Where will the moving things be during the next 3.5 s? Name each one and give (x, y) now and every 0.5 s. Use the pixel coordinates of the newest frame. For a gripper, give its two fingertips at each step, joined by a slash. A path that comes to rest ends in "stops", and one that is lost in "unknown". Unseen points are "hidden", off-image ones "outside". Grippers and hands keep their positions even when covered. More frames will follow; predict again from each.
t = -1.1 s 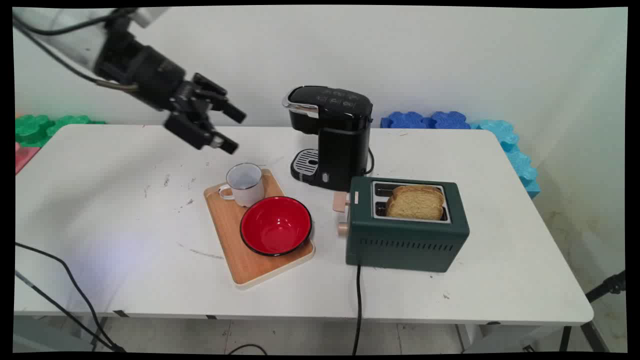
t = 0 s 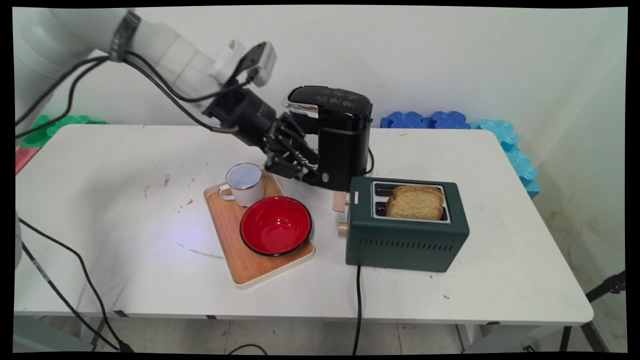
slice of bread: (415, 204) (415, 204) (415, 204) (414, 206) (414, 209) (414, 212) (414, 216) (414, 220)
beige toaster lever: (340, 201) (340, 201) (340, 201) (340, 204) (340, 207) (340, 213) (340, 218) (340, 221)
black robot gripper: (317, 176)/(319, 162) (330, 181)/(333, 177) (338, 190)/(341, 187) (340, 197)/(343, 193) (341, 203)/(344, 199) (341, 207)/(344, 203) (340, 211)/(344, 207) (340, 215)/(343, 211)

